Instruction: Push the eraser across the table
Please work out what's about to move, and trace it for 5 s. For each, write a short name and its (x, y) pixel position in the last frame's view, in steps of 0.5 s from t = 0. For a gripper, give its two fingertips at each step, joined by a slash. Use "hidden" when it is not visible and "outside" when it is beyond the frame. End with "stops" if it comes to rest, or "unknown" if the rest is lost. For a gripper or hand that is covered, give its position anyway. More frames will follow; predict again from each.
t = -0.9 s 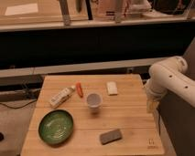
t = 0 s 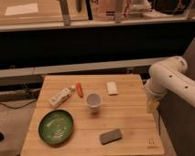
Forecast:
robot's right gripper: (150, 112)/(144, 90) (150, 112)/(144, 90) (150, 112)/(144, 90) (150, 112)/(144, 90) (149, 118)/(141, 96) (147, 124)/(138, 101) (144, 131)/(134, 108) (142, 135)/(131, 112) (141, 139)/(129, 116) (138, 141)/(126, 119) (137, 142)/(125, 120)

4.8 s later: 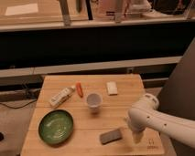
grey and black board eraser: (111, 137) (110, 137) (110, 137) (109, 137) (109, 137) (108, 137) (107, 137) (107, 137) (106, 137) stops
robot's right gripper: (137, 142)/(125, 119) (137, 142)/(125, 120) (137, 142)/(125, 120) (135, 143)/(123, 121) (130, 138)/(123, 127) (123, 133)/(122, 130) (116, 131)/(115, 129) (113, 131)/(111, 128) (112, 130)/(110, 128) (108, 130)/(106, 128) (106, 130)/(104, 128)

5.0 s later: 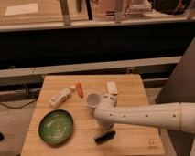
robot's right gripper: (106, 130)/(104, 128) (104, 129)/(103, 127) (103, 129)/(102, 127) (103, 128)/(101, 126) (102, 127)/(101, 125) (101, 126)/(100, 124) (101, 125)/(99, 123) (100, 124)/(99, 123) (99, 124)/(98, 122) (99, 123)/(97, 121) (98, 123)/(96, 121)

